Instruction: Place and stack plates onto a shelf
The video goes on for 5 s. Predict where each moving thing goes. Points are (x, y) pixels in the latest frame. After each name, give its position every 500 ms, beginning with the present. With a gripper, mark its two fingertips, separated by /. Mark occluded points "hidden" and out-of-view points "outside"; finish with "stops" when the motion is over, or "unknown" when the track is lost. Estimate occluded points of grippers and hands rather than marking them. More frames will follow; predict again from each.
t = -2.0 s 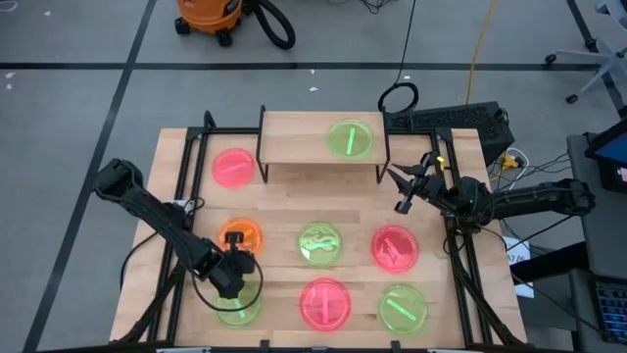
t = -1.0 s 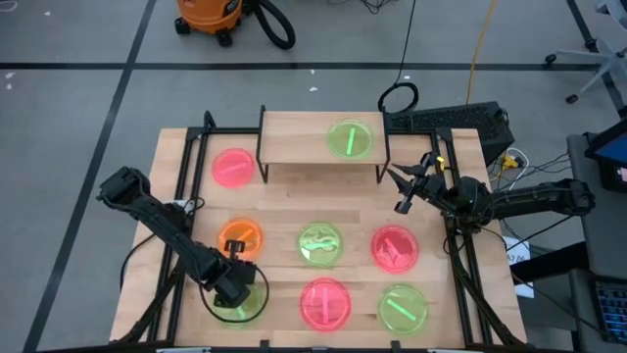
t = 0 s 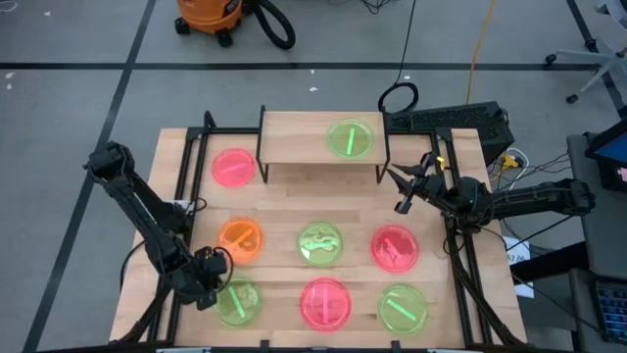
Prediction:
translucent green plate: (239, 304) (240, 304) (242, 305) (243, 307) (247, 303) (251, 296) (256, 288) stops
robot's left gripper: (222, 284)/(223, 288) (220, 283)/(221, 287) (225, 285)/(225, 288) (230, 284)/(230, 284) (234, 285)/(234, 285) (246, 263)/(246, 263) (242, 258)/(242, 258) (248, 261)/(248, 261) (247, 273)/(247, 273) (239, 286)/(239, 286) (236, 309)/(235, 310)

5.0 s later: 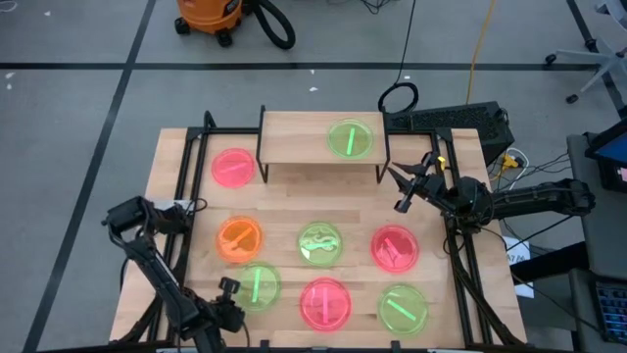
translucent green plate: (257, 286) (258, 285) (258, 285) (258, 285) (258, 285) (259, 284) (263, 284) (272, 274) (280, 235) (298, 179) (326, 143)
robot's left gripper: (236, 309)/(235, 310) (235, 308)/(233, 313) (237, 301)/(235, 306) (242, 300)/(240, 306) (247, 303)/(244, 309) (251, 303)/(248, 308) (252, 304)/(251, 306) (267, 301)/(267, 302) (271, 258)/(271, 258) (281, 193)/(281, 194) (313, 158)/(313, 158)

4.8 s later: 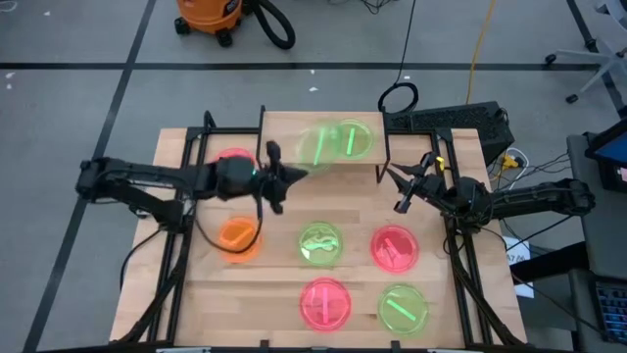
translucent green plate: (319, 148) (335, 135) (347, 139) stops
robot's left gripper: (307, 170)/(307, 170) (322, 154)/(322, 154) (335, 157)/(335, 157) (335, 151)/(334, 151) (333, 149)/(333, 149) (339, 147)/(339, 147) (337, 150)/(337, 151) (336, 147)/(335, 149) (336, 146)/(335, 149) (334, 139)/(332, 143) (323, 137)/(322, 143)
robot's right gripper: (387, 168)/(390, 163) (388, 166)/(391, 162) (389, 165)/(392, 161) (392, 162)/(395, 157) stops

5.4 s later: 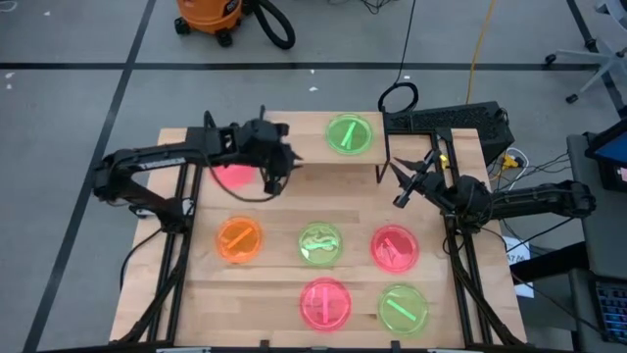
robot's left gripper: (300, 158)/(300, 164) (277, 169)/(277, 176) (269, 169)/(270, 175) (266, 158)/(268, 164) stops
robot's right gripper: (389, 162)/(392, 157) (385, 163)/(388, 159) (381, 166)/(383, 162) (383, 177)/(386, 173) (387, 186)/(389, 183) (381, 185)/(383, 181) (377, 200)/(379, 196) (394, 208)/(396, 205) (391, 216)/(394, 212) (394, 225)/(397, 219) (392, 230)/(394, 224)

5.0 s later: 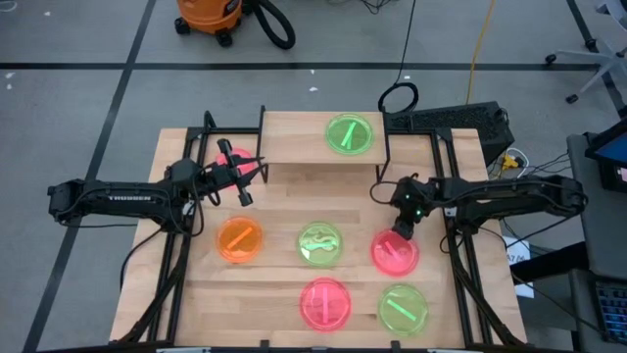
translucent pink plate: (395, 252) (395, 252) (385, 251) (372, 245) (351, 192) (348, 137) (347, 123) (350, 128) (349, 134) stops
robot's right gripper: (392, 230)/(394, 224) (393, 232)/(396, 227) (391, 231)/(391, 231) (377, 222)/(377, 222) (365, 170)/(365, 170) (372, 117)/(372, 117) (365, 109)/(365, 109) (369, 112)/(370, 112) (367, 109)/(371, 106) (366, 129)/(368, 123) (376, 161)/(377, 154)

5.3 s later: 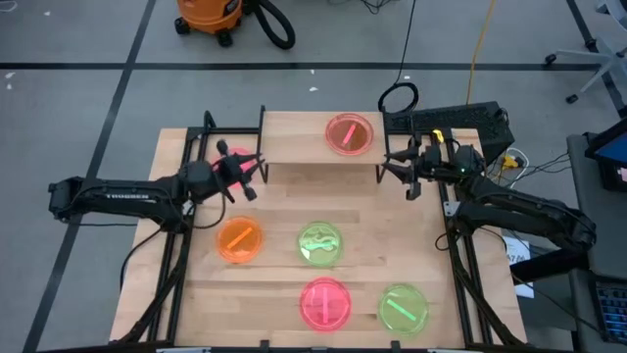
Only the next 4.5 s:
robot's left gripper: (262, 155)/(265, 160) (242, 171)/(245, 175) (238, 182)/(241, 186) (242, 183)/(244, 188) (240, 181)/(242, 185) (241, 179)/(243, 183) (238, 178)/(240, 182) (238, 178)/(240, 183) (241, 179)/(243, 183) (242, 185)/(245, 189)

